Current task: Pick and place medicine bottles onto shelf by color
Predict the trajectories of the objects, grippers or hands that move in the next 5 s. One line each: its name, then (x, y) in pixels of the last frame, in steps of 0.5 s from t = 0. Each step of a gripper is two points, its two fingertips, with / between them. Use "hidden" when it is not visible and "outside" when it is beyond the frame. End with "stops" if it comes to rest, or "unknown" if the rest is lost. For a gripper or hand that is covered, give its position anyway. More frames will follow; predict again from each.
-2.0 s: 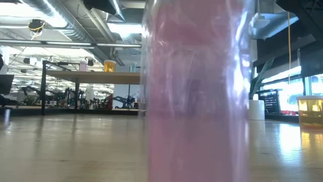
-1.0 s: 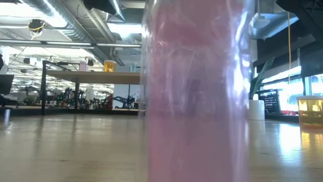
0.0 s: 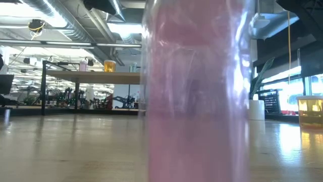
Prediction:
robot's left gripper: (115, 14)/(115, 14) (115, 14)/(115, 14) (115, 14)/(115, 14) (115, 14)/(115, 14) (115, 14)/(115, 14) (115, 14)/(115, 14) (99, 19)/(99, 19) (55, 19)/(55, 19) outside outside outside
robot's right gripper: (163, 44)/(164, 46) (160, 58)/(160, 58) (160, 60)/(160, 60) (159, 67)/(159, 67) (159, 69)/(159, 69) (156, 56)/(156, 56) (152, 27)/(152, 27) outside outside outside outside

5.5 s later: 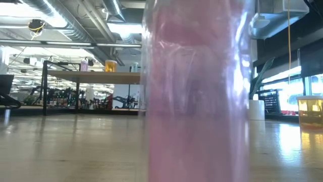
robot's left gripper: outside outside outside outside outside outside outside outside outside outside (13, 21)/(6, 12)

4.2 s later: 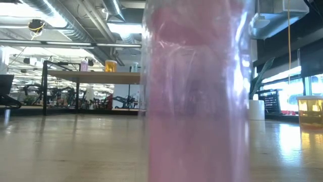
teal medicine bottle: hidden hidden (49, 36) (74, 49) (97, 67) (105, 86) (112, 96) (116, 102) (116, 106) stops
robot's left gripper: outside outside (41, 32)/(38, 27) (84, 49)/(82, 46) (98, 68)/(97, 65) (103, 88)/(103, 87) (115, 97)/(115, 96) (117, 97)/(117, 96) (119, 104)/(119, 104) (118, 104)/(119, 103) (120, 96)/(120, 95)

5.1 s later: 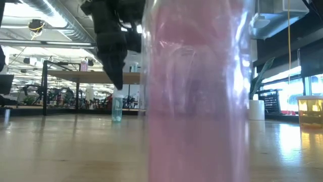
robot's left gripper: (120, 90)/(121, 87) (94, 61)/(96, 58) (81, 34)/(84, 27) (78, 25)/(78, 17) (78, 25)/(77, 16) (77, 24)/(76, 15) stops
robot's right gripper: outside outside outside outside outside (127, 19)/(130, 28) (116, 64)/(120, 67) (114, 85)/(117, 86) (115, 102)/(118, 103) stops

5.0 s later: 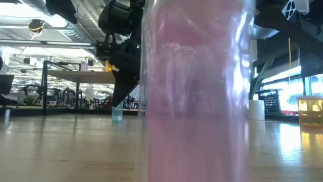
teal medicine bottle: (118, 107) (114, 76) (121, 42) (131, 48) (137, 55) (137, 62) stops
robot's left gripper: (76, 23)/(75, 14) (76, 23)/(75, 14) (77, 23)/(76, 14) (79, 22)/(79, 12) (85, 27)/(88, 21) (89, 30)/(93, 25) stops
robot's right gripper: (115, 103)/(117, 103) (111, 69)/(115, 72) (119, 36)/(123, 41) (126, 41)/(130, 43) (133, 51)/(137, 53) (134, 60)/(138, 62) (133, 59)/(137, 61) (133, 59)/(137, 61) (130, 56)/(134, 57) (134, 37)/(138, 39) (138, 49)/(140, 50)

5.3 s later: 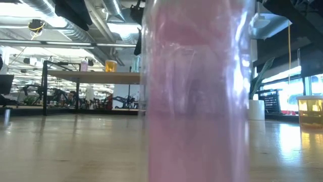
robot's left gripper: (88, 30)/(92, 25) (88, 30)/(92, 25) (88, 30)/(92, 25) (88, 30)/(92, 25) (88, 30)/(92, 25) (88, 30)/(92, 25) (88, 30)/(92, 25) (87, 31)/(90, 26) (74, 36)/(75, 30) (57, 38)/(55, 31) (32, 28)/(22, 13)
robot's right gripper: (136, 54)/(137, 54) (139, 60)/(139, 60) (134, 62)/(134, 62) (138, 65)/(138, 65) (139, 64)/(139, 64) (140, 65)/(140, 65) (136, 62)/(136, 62) (137, 53)/(137, 53) (139, 19)/(139, 19) outside outside

